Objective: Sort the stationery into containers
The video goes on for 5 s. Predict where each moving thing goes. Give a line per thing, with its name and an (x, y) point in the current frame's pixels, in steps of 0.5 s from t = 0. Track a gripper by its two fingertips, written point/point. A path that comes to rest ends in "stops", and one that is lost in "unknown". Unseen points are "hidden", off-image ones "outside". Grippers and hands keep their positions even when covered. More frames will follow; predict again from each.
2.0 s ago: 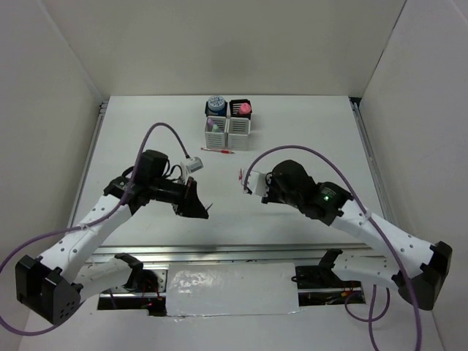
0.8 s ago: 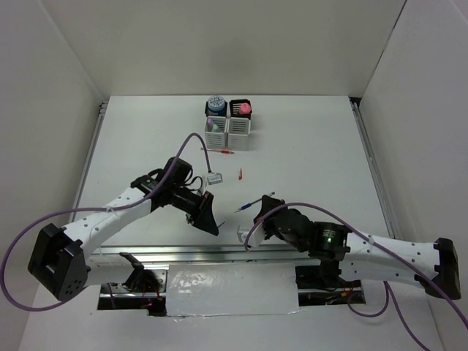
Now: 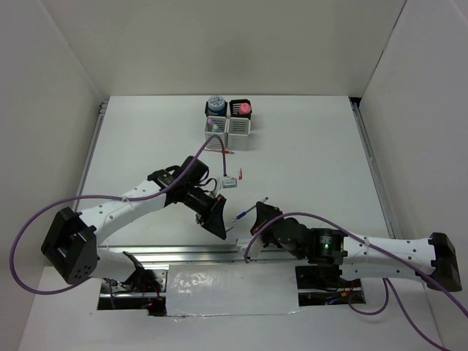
blue pen: (249, 210) (247, 212) (246, 215) (245, 217) (244, 216) (245, 210) (239, 197) (224, 171) (216, 155) (218, 148) (224, 152)
blue pen cap: (229, 230) (229, 229) (229, 229) (229, 231) (230, 228) (231, 223) (227, 211) (215, 187) (210, 172) (212, 166) (218, 170)
robot's left gripper: (226, 236)/(226, 237) (225, 236)/(226, 237) (225, 236)/(226, 236) (226, 237)/(226, 238) (228, 239)/(229, 240) (228, 237)/(229, 237) (230, 224)/(231, 225) (214, 189)/(215, 191) (211, 180)/(212, 181) (215, 172)/(216, 173) (221, 176)/(221, 177)
robot's right gripper: (257, 204)/(257, 204) (255, 206)/(255, 206) (252, 209)/(252, 209) (249, 214)/(249, 214) (249, 215)/(249, 215) (249, 213)/(249, 213) (245, 222)/(240, 216) (251, 198)/(256, 181) (248, 125)/(257, 119) (226, 129)/(231, 127) (221, 125)/(225, 123)

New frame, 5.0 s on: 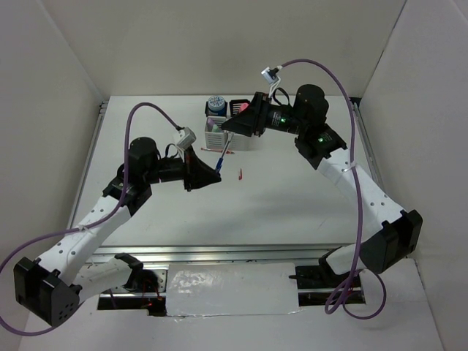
blue pen: (224, 152) (224, 151) (225, 151) (226, 148) (226, 146) (225, 144) (225, 143) (224, 139) (224, 139) (226, 141) (229, 141)
blue pen cap: (218, 170) (219, 169) (220, 168) (222, 166) (222, 164) (222, 163) (221, 161) (220, 157) (218, 157) (220, 158) (222, 159)
robot's left gripper: (221, 176)/(221, 177) (222, 175)/(222, 177) (223, 174)/(224, 176) (226, 172)/(227, 174) (226, 169)/(227, 171) (226, 167)/(227, 168) (225, 165)/(226, 167) stops
robot's right gripper: (221, 125)/(225, 123) (219, 126)/(221, 125) (219, 123)/(220, 123) (218, 122)/(219, 121) (219, 119)/(219, 118) (219, 117)/(219, 116) (219, 116)/(219, 115) (218, 112)/(219, 112) (221, 111)/(222, 110) (224, 115)/(225, 114) (233, 103)/(234, 103)

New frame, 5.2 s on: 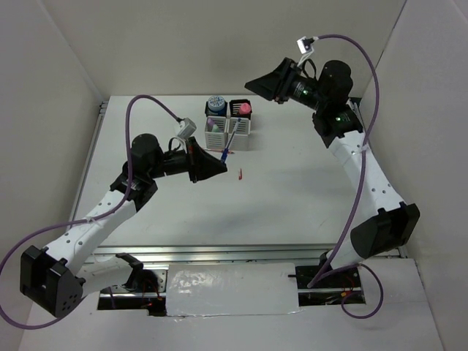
blue pen: (230, 140) (237, 152) (240, 160) (241, 170) (242, 178) (240, 175) (230, 156) (222, 159) (225, 143) (228, 128) (230, 111)
blue pen cap: (223, 159) (229, 168) (230, 175) (231, 184) (231, 191) (227, 185) (218, 146) (215, 143) (219, 124) (224, 111) (227, 98)
robot's left gripper: (226, 166)/(227, 167) (231, 176)/(231, 176) (231, 184)/(231, 184) (229, 193)/(230, 193) (231, 199)/(232, 199) (216, 177)/(221, 178) (195, 133)/(201, 143) (213, 132)/(216, 139) (220, 131)/(220, 131) (224, 109)/(224, 109) (228, 99)/(228, 99)
robot's right gripper: (245, 84)/(251, 85) (249, 134)/(259, 110) (257, 178)/(253, 156) (242, 175)/(235, 159) (240, 174)/(237, 167) (243, 171)/(243, 169) (226, 162)/(227, 160) (216, 166)/(217, 165) (219, 157)/(220, 156) (246, 138)/(259, 132) (266, 132)/(281, 128)

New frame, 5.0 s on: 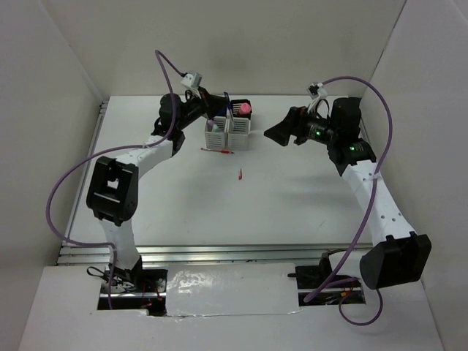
blue pen: (230, 111) (232, 114) (238, 121) (244, 127) stops
blue pen cap: (227, 98) (230, 102) (239, 112) (247, 121) stops
robot's left gripper: (227, 100)/(227, 100) (231, 103)/(231, 103) (226, 115)/(235, 119) (182, 100)/(187, 104) (183, 142)/(185, 144) (190, 146)/(191, 146) (187, 144)/(187, 144) (200, 145)/(200, 145) (198, 143)/(198, 143) (203, 148)/(203, 148) (204, 158)/(204, 158)
robot's right gripper: (265, 132)/(280, 128) (268, 137)/(283, 133) (256, 155)/(268, 152) (239, 178)/(250, 174) (246, 167)/(256, 163) (259, 159)/(269, 156) stops

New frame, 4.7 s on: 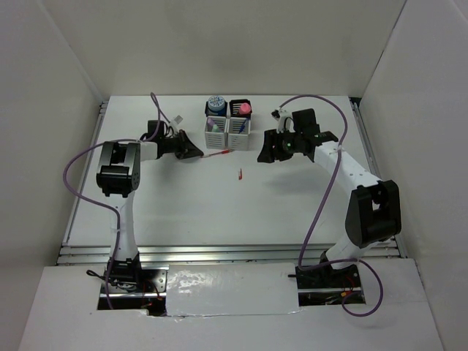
red pen: (217, 154) (223, 161) (228, 169) (231, 173) stops
robot's left gripper: (203, 154)/(203, 154) (209, 161)/(209, 161) (210, 169)/(210, 169) (206, 164)/(207, 163) (219, 182)/(220, 181) (214, 171)/(214, 171) (214, 173)/(214, 173) (219, 184)/(220, 184) (202, 178)/(213, 178) (191, 181)/(202, 181) (187, 181)/(198, 180)
robot's right gripper: (258, 160)/(268, 157) (259, 161)/(269, 159) (259, 164)/(269, 161) (258, 169)/(269, 167) (259, 171)/(271, 169) (259, 171)/(271, 169) (258, 172)/(271, 170) (254, 177)/(267, 176) (240, 187)/(255, 184) (235, 180)/(250, 178) (238, 177)/(247, 175)

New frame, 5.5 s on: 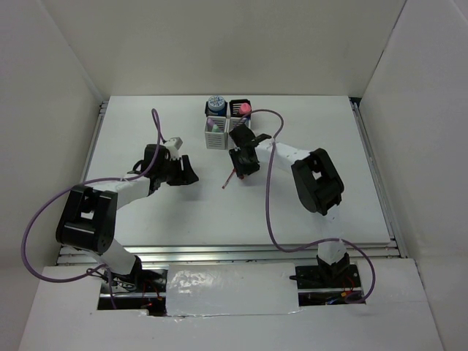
red pen cap: (242, 175) (244, 177) (244, 174) (249, 193) (243, 202) (237, 209) (233, 212) (231, 213) (233, 213) (233, 192) (230, 165)
robot's left gripper: (186, 178)/(198, 178) (187, 176)/(198, 176) (191, 164)/(199, 168) (193, 176)/(196, 191) (215, 193)/(213, 205) (225, 199)/(222, 208) (229, 204)/(226, 214) (230, 208)/(228, 214) (230, 211)/(229, 212) (226, 198)/(226, 199) (231, 165)/(231, 165)
robot's right gripper: (240, 177)/(248, 174) (244, 176)/(246, 175) (245, 178)/(247, 177) (252, 198)/(253, 196) (247, 207)/(247, 205) (241, 214)/(241, 213) (237, 217)/(237, 216) (235, 216)/(235, 215) (232, 215)/(234, 211) (262, 156)/(273, 145) (270, 149)/(278, 139)

